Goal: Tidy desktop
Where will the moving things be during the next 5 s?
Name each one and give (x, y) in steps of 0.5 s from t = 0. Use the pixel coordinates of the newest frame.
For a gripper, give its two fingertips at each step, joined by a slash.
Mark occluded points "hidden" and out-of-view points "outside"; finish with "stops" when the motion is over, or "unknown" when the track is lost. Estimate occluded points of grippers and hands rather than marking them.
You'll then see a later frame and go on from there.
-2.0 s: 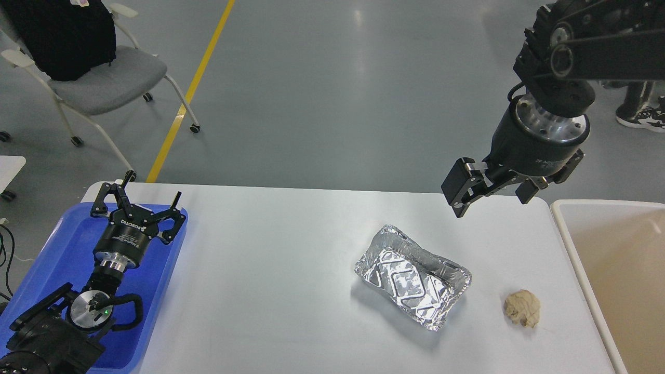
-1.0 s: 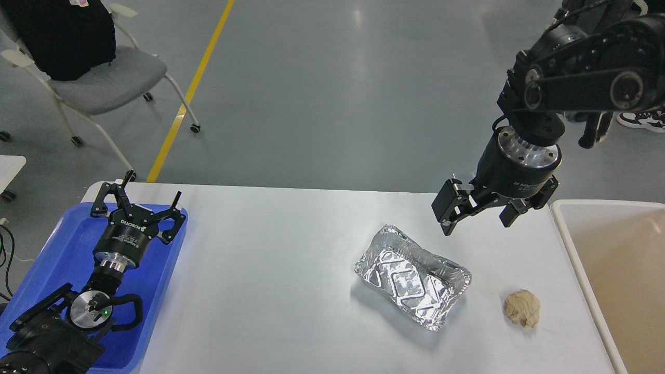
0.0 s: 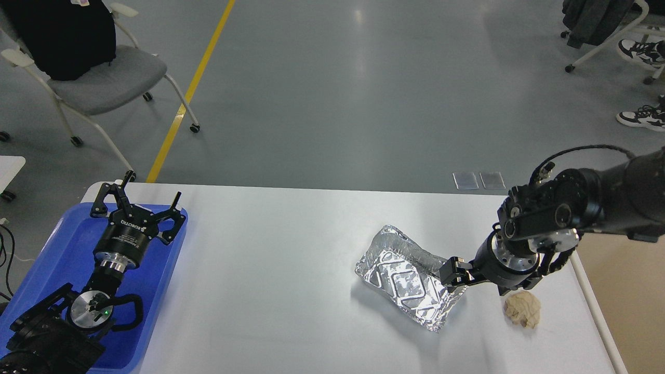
aluminum foil tray: (412, 277) (412, 277) (412, 277) (412, 277) (409, 276) (400, 278) (414, 265) (457, 235) (509, 180) (623, 89) hidden
robot's right gripper: (443, 279)/(488, 283) (447, 282)/(491, 294) (439, 276)/(480, 291) (429, 281)/(460, 293) (440, 291)/(440, 291) (438, 290)/(438, 290) (454, 275)/(454, 275) (507, 232)/(507, 232) (561, 178)/(561, 178) outside outside

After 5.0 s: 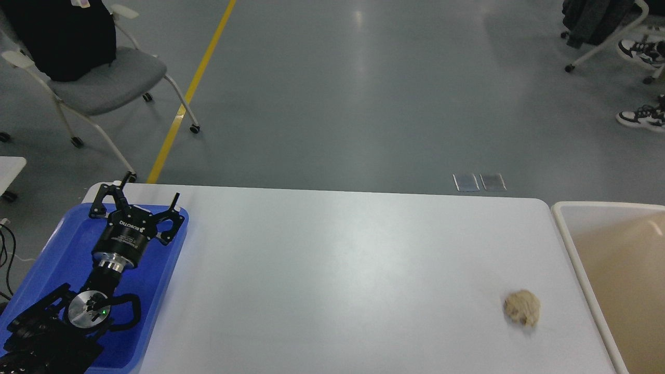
aluminum foil tray: hidden (662, 201) (648, 276) hidden hidden hidden hidden hidden hidden hidden hidden
robot's right gripper: outside outside outside outside outside outside (612, 86)/(648, 119) (548, 68)/(596, 87) (481, 106)/(533, 114) (443, 180)/(497, 177) (472, 190)/(532, 175)

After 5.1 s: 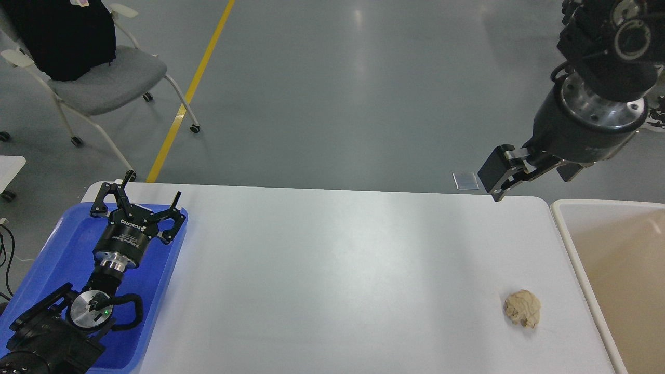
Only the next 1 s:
robot's right gripper: (479, 187)/(540, 172) (533, 168)/(603, 169) (523, 195)/(594, 199)

